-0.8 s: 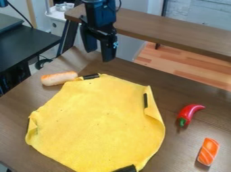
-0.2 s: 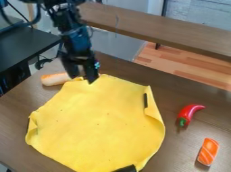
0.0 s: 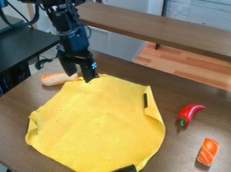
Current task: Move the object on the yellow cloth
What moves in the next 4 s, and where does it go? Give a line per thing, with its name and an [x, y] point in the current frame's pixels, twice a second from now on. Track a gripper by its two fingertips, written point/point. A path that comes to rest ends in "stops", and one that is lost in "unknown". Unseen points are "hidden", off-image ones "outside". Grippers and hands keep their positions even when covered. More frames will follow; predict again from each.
toy hot dog bun: [59, 78] [59, 78] [59, 78] [59, 78] [59, 78] [59, 79] [70, 77] [66, 93] [62, 109]
black robot gripper: [89, 81]/[72, 75] [67, 75]/[56, 66] [59, 74]/[54, 65] [60, 79]/[57, 69] [61, 84]/[60, 75] [61, 86]/[60, 77] [73, 83]/[71, 75] [71, 97]/[63, 93] [70, 110]/[55, 111]

